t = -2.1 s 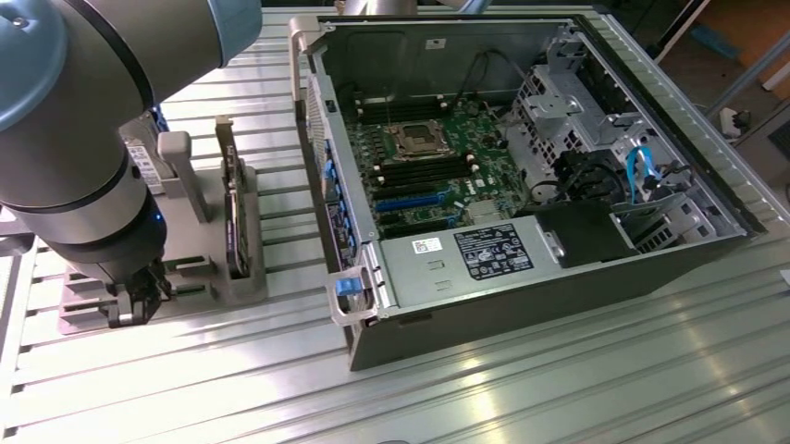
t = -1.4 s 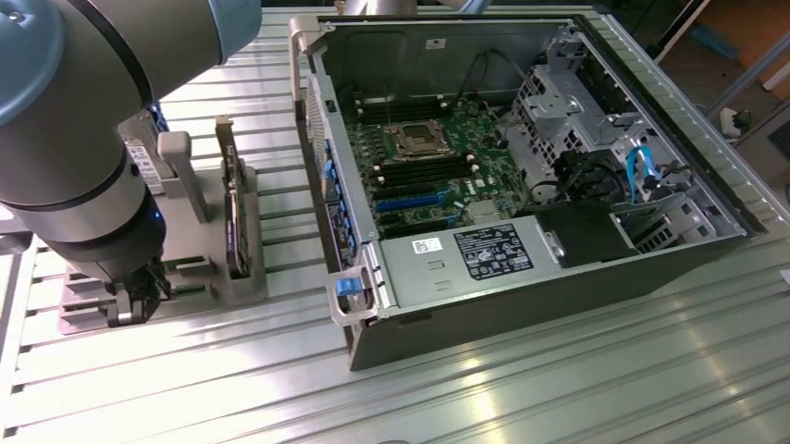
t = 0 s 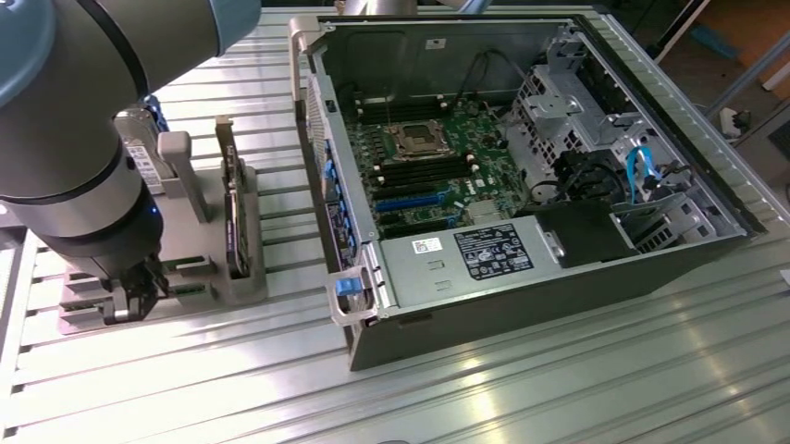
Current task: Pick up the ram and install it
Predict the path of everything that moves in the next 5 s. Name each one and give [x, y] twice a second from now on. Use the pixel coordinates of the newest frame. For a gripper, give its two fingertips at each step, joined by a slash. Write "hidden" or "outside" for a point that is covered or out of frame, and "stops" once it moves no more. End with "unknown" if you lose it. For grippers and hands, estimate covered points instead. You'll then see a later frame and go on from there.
green RAM stick: [132, 297] [131, 297] [130, 296] [130, 295] [129, 294] [127, 293] [125, 291] [122, 288] [119, 286] [115, 282] [111, 279]
gripper: [156, 289]/[156, 291] [156, 288]/[156, 290] [155, 287]/[155, 289] [154, 286]/[154, 288] [153, 284]/[153, 286] [151, 282]/[151, 284] [149, 280]/[149, 282] [148, 278]/[147, 280] [146, 276]/[146, 278] [143, 273]/[143, 275] [140, 270]/[140, 272]

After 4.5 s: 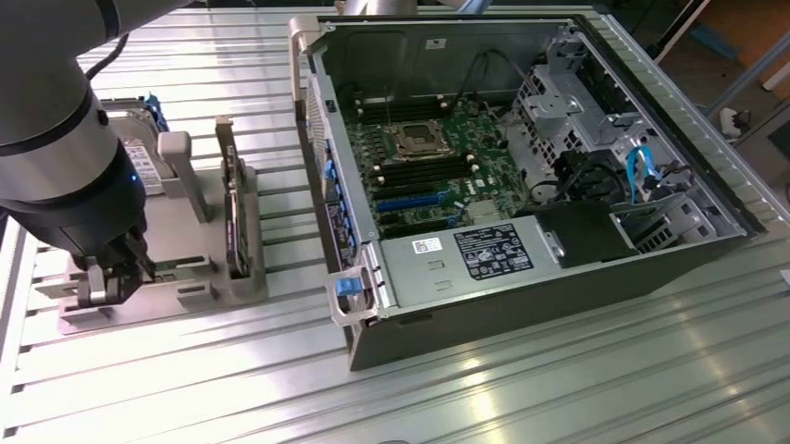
green RAM stick: [115, 282] [111, 279] [107, 275] [103, 272] [99, 268] [95, 265] [91, 261] [86, 257] [81, 254] [71, 243] [59, 231]
gripper: [143, 273]/[143, 275] [140, 270]/[140, 272] [137, 265]/[136, 267] [133, 261]/[133, 263] [129, 257]/[129, 259] [126, 253]/[126, 255] [123, 249]/[123, 252] [119, 244]/[119, 246] [116, 240]/[115, 243] [112, 236]/[112, 239] [109, 232]/[108, 234]

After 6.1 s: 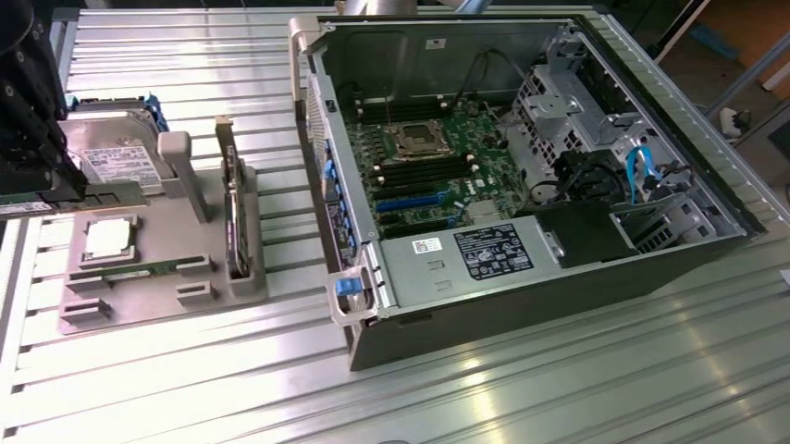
green RAM stick: [33, 203] [65, 200] [96, 196] [120, 193] [142, 190] [164, 188] [186, 185] [206, 182] [227, 179] [251, 176] [270, 174]
gripper: [75, 192]/[74, 194] [115, 184]/[115, 186] [138, 181]/[138, 184] [158, 179]/[158, 181] [177, 177]/[177, 179] [197, 175]/[196, 177] [221, 172]/[221, 174] [241, 169]/[241, 172] [269, 166]/[269, 169] [286, 164]/[287, 167] [304, 162]/[305, 165]

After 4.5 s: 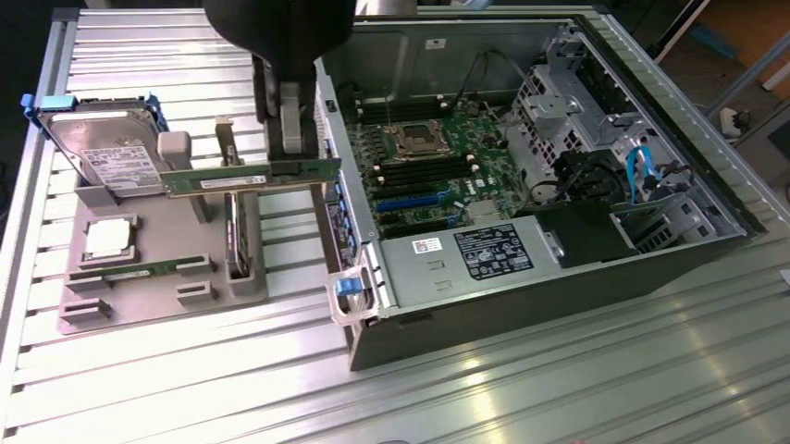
green RAM stick: [251, 176] [270, 174] [290, 172] [310, 170] [335, 167] [350, 165] [368, 163] [382, 161] [396, 160] [410, 158] [424, 156]
gripper: [286, 164]/[287, 167] [304, 162]/[305, 165] [325, 160]/[325, 162] [343, 158]/[343, 160] [367, 155]/[368, 157] [383, 154]/[383, 156] [399, 152]/[400, 154] [413, 150]/[413, 152] [426, 149]/[427, 151] [440, 147]/[441, 149] [454, 146]/[454, 148]

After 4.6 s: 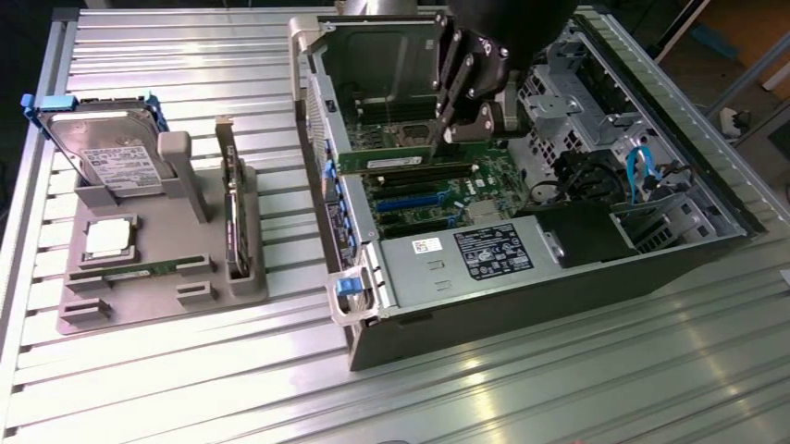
green RAM stick: [412, 158] [427, 156] [442, 154] [456, 153] [464, 152] [471, 151] [479, 150] [485, 149] [484, 146] stops
gripper: [443, 147]/[444, 149] [456, 146]/[457, 147] [470, 144]/[471, 146] [486, 142]/[487, 144] [497, 141]/[498, 143] [508, 140]/[509, 142] [516, 139]/[517, 141] stops

